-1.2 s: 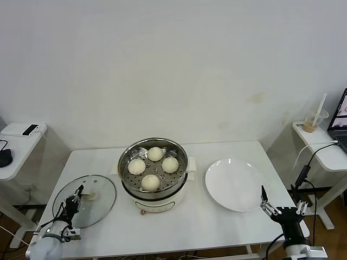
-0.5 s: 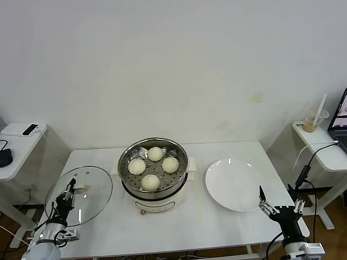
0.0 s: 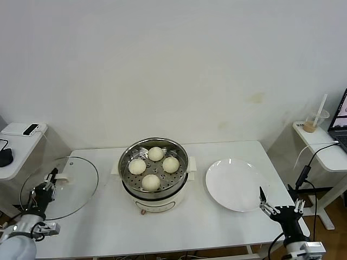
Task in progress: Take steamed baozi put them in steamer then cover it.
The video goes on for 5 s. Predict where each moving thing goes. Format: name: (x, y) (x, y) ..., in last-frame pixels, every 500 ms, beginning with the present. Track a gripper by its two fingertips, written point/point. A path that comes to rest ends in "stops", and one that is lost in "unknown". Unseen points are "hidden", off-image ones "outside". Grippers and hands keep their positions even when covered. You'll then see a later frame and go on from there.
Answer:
glass lid with cream handle: (59, 188) (80, 173) (107, 161) (137, 155) (149, 159) (151, 161) (153, 163) stops
robot's left gripper: (57, 171)/(58, 173) (66, 152)/(67, 154) (99, 141)/(100, 143) (131, 135)/(131, 137) (145, 140)/(145, 142) (150, 142)/(150, 144) (151, 145)/(151, 146) (151, 146)/(151, 148) (149, 141)/(151, 153) (144, 146)/(154, 163) (104, 165)/(129, 173)
robot's right gripper: (291, 187)/(264, 187) (290, 188)/(263, 189) (281, 189)/(255, 190) (272, 191)/(247, 192) (267, 191)/(243, 193) (266, 192)/(241, 194) (265, 192)/(240, 194) (263, 192)/(239, 194) (263, 192)/(239, 194) (266, 194)/(242, 196) (267, 195)/(243, 198)

